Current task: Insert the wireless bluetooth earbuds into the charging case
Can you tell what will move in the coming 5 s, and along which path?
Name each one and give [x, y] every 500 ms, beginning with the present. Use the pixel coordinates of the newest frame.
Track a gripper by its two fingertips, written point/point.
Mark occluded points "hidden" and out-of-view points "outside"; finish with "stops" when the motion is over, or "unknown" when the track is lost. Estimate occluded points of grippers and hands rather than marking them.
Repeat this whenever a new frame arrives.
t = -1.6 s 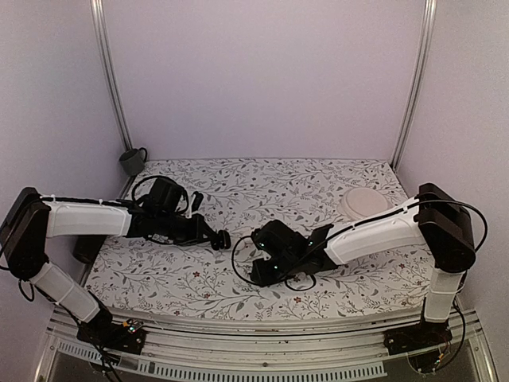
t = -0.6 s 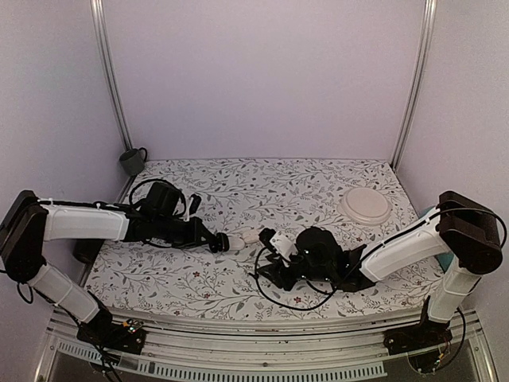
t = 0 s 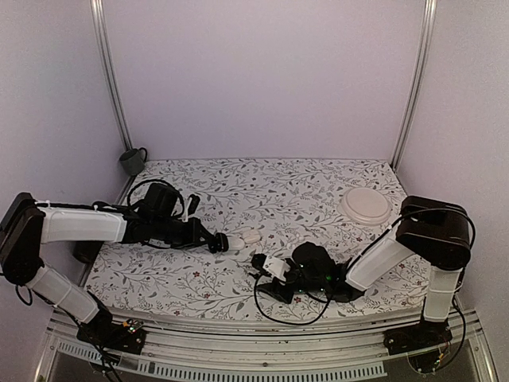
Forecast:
black charging case: [219, 243] [219, 243] [219, 243] [219, 243] [219, 243] [218, 241] [194, 228] [188, 227] [195, 228] [195, 224] [185, 219]
black earbud: [254, 275] [254, 275] [254, 275] hidden hidden hidden [193, 232] stops
robot's left gripper: [210, 240]/[213, 239] [211, 240]/[213, 239] [211, 240]/[213, 239] [211, 240]/[213, 239] [211, 240]/[213, 239] [212, 240]/[214, 239] [184, 221]/[186, 220] [179, 229]/[181, 228] [187, 227]/[189, 226] [188, 223]/[189, 221] [177, 218]/[179, 216]
robot's right gripper: [256, 287]/[261, 273] [254, 284]/[259, 272] [253, 281]/[257, 272] [253, 280]/[257, 273] [254, 279]/[258, 275] [258, 279]/[260, 276] [247, 259]/[254, 253] [250, 252]/[261, 246] stops

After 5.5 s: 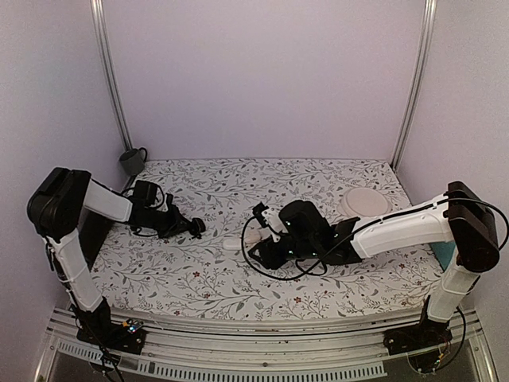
black charging case: [196, 227] [211, 250] [215, 255] [204, 249] [196, 249] [195, 247] [195, 246] [195, 244] [194, 243] stops
black earbud: [196, 236] [210, 260] [220, 275] [223, 277] [224, 277] [224, 277] hidden hidden hidden hidden hidden
robot's left gripper: [189, 227]/[191, 226] [198, 248]/[200, 246] [212, 262]/[214, 261] [195, 249]/[197, 248] [188, 248]/[190, 247] [187, 245]/[189, 244] [187, 244]/[189, 243] [187, 244]/[189, 243] [186, 241]/[188, 240] stops
robot's right gripper: [250, 253]/[261, 246] [252, 255]/[263, 248] [244, 268]/[255, 261] [227, 276]/[240, 270] [225, 280]/[239, 274] [225, 278]/[241, 271] [231, 270]/[245, 265] [222, 266]/[234, 264] stops

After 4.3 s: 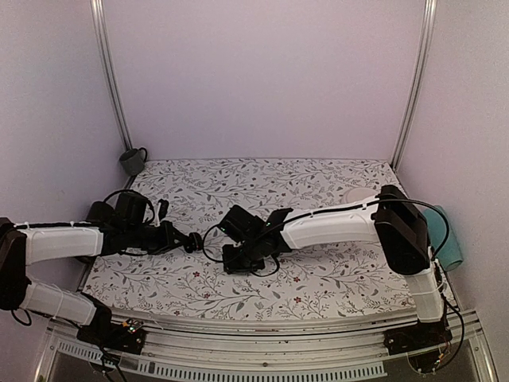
black charging case: [193, 243] [192, 242] [191, 241] [191, 240] [191, 240] [191, 240] [191, 240] [191, 239] [191, 239] [197, 241] [208, 243]
robot's left gripper: [185, 241]/[187, 240] [184, 240]/[186, 239] [183, 239]/[185, 238] [182, 239]/[184, 238] [182, 238]/[184, 238] [182, 238]/[184, 238] [182, 238]/[184, 237] [183, 237]/[184, 236] [183, 237]/[185, 236] [186, 241]/[187, 240] [200, 241]/[202, 240]
robot's right gripper: [226, 268]/[236, 267] [227, 269]/[236, 269] [221, 266]/[230, 266] [223, 264]/[231, 263] [224, 265]/[232, 263] [222, 266]/[230, 264] [222, 268]/[230, 265] [223, 269]/[230, 266] [224, 268]/[228, 267] [233, 269]/[237, 267] [225, 246]/[229, 245]

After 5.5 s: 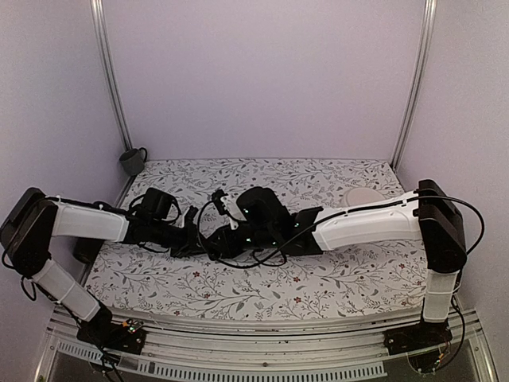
robot's right gripper: [209, 241]/[212, 240] [209, 245]/[212, 243] [210, 248]/[214, 246] [213, 249]/[216, 247] [213, 249]/[216, 246] [215, 249]/[218, 247] [217, 252]/[220, 250] [216, 254]/[219, 252] [216, 255]/[219, 253] stops

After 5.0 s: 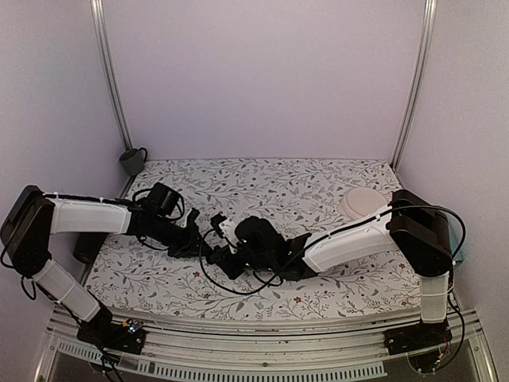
black charging case: [212, 255] [212, 252] [215, 251] [216, 251] [217, 252] [218, 252] [218, 252] [218, 252] [218, 256] [217, 265] [213, 269]
robot's right gripper: [213, 257]/[220, 253] [211, 257]/[219, 252] [214, 259]/[225, 253] [217, 256]/[230, 249] [225, 244]/[239, 241] [218, 248]/[233, 244] [217, 251]/[233, 247] [220, 252]/[236, 248] [229, 254]/[245, 252] [221, 259]/[237, 257] [221, 263]/[236, 260]

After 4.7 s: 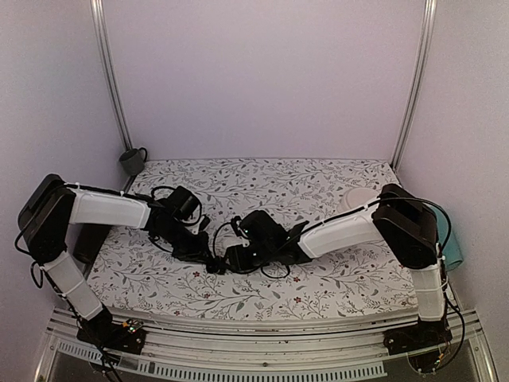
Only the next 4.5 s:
black charging case: [216, 266] [211, 271] [209, 272] [209, 272] [209, 272] [209, 272] hidden hidden hidden [202, 208]
robot's left gripper: [210, 261]/[212, 261] [208, 257]/[216, 256] [202, 255]/[211, 253] [197, 265]/[222, 270] [197, 268]/[218, 273] [200, 269]/[216, 273] [198, 241]/[211, 242] [195, 205]/[212, 205] [187, 191]/[211, 190] [181, 192]/[207, 192]
robot's right gripper: [223, 263]/[238, 261] [220, 263]/[236, 260] [222, 264]/[238, 261] [244, 249]/[271, 246] [280, 228]/[308, 227] [294, 219]/[323, 219] [317, 211]/[345, 214] [337, 206]/[362, 212] [336, 205]/[360, 209] [342, 197]/[368, 202]

